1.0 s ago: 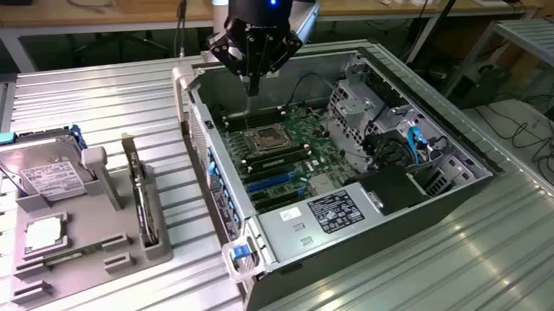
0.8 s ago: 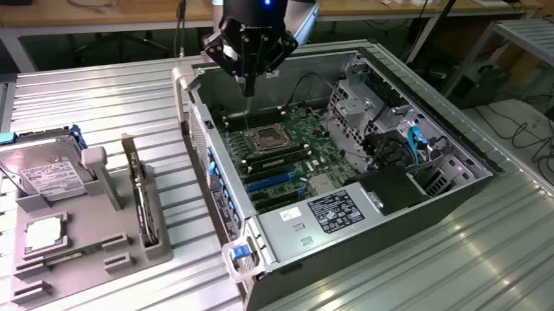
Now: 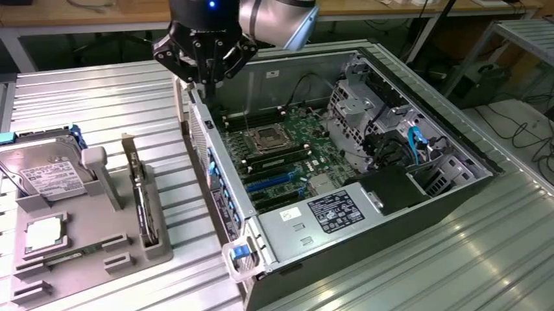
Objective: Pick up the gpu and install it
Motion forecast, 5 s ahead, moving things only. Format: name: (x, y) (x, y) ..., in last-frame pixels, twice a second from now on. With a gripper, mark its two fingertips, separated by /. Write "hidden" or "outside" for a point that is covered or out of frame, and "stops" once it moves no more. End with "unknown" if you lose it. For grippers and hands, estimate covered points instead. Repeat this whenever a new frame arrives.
gripper: (216, 99)/(216, 99) (189, 105)/(189, 105) (184, 106)/(183, 106) (179, 107)/(179, 107) (175, 108)/(174, 108) (170, 109)/(170, 109) (166, 111)/(165, 111) (158, 112)/(158, 112) (152, 114)/(151, 114) (145, 115)/(144, 115) (136, 117)/(135, 117)

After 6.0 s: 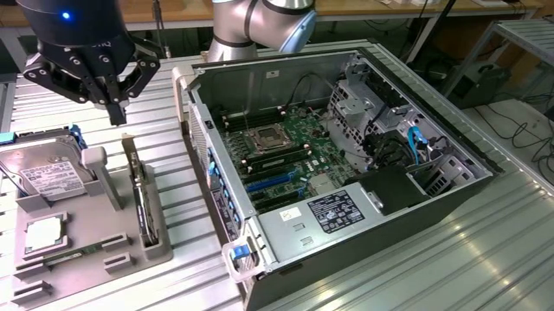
gripper: (120, 121)/(120, 121) (113, 125)/(113, 125) (110, 130)/(109, 130) (105, 133)/(105, 133) (105, 133)/(105, 133) (105, 133)/(105, 133) (105, 133)/(104, 133) (117, 131)/(93, 135) (126, 132)/(82, 139) (127, 135)/(83, 143) (128, 136)/(84, 144)

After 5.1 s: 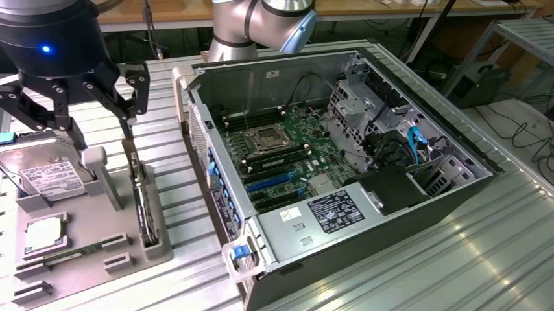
gripper: (128, 137)/(84, 145) (128, 138)/(85, 146) (129, 139)/(85, 148) (129, 141)/(86, 150) (130, 143)/(87, 151) (130, 144)/(87, 152) (130, 146)/(88, 154) (131, 148)/(89, 157) (131, 151)/(89, 159) (131, 153)/(90, 161) (132, 155)/(91, 164)

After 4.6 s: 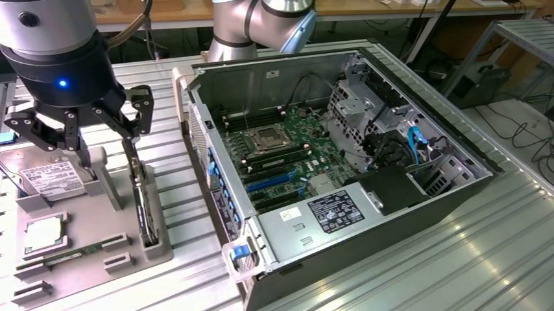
gripper: (131, 153)/(90, 162) (132, 156)/(91, 165) (133, 159)/(92, 168) (134, 162)/(93, 171) (135, 164)/(94, 173) (135, 166)/(95, 175) (136, 167)/(96, 176) (136, 168)/(96, 177) (136, 169)/(97, 178) (137, 171)/(98, 180) (138, 174)/(99, 183)

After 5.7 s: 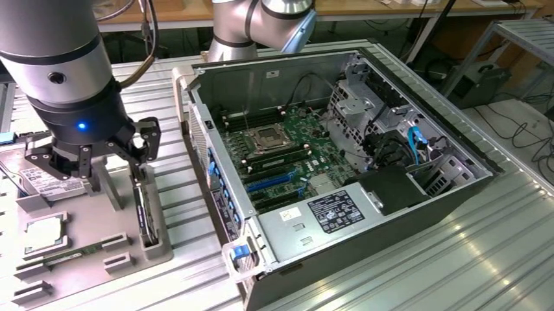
gripper: (138, 177)/(100, 187) (140, 178)/(102, 188) (142, 181)/(105, 191) (144, 184)/(106, 195) (147, 188)/(110, 198) (151, 191)/(114, 201) (153, 194)/(118, 204) (154, 198)/(120, 208) (156, 202)/(121, 211) stops

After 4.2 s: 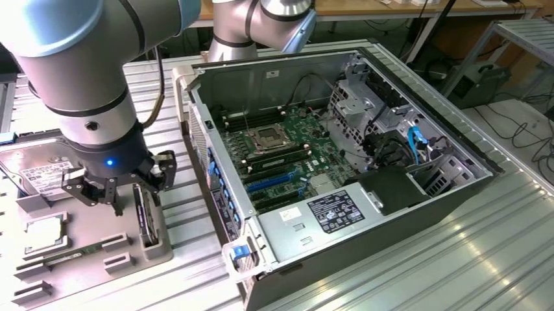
gripper: (156, 203)/(122, 211) (156, 201)/(123, 209) (157, 204)/(124, 212) (156, 205)/(126, 213) (154, 210)/(130, 216) (154, 209)/(131, 215) (154, 207)/(131, 213) (153, 207)/(131, 212) (154, 207)/(131, 213) (150, 208)/(135, 212) (150, 208)/(138, 211)

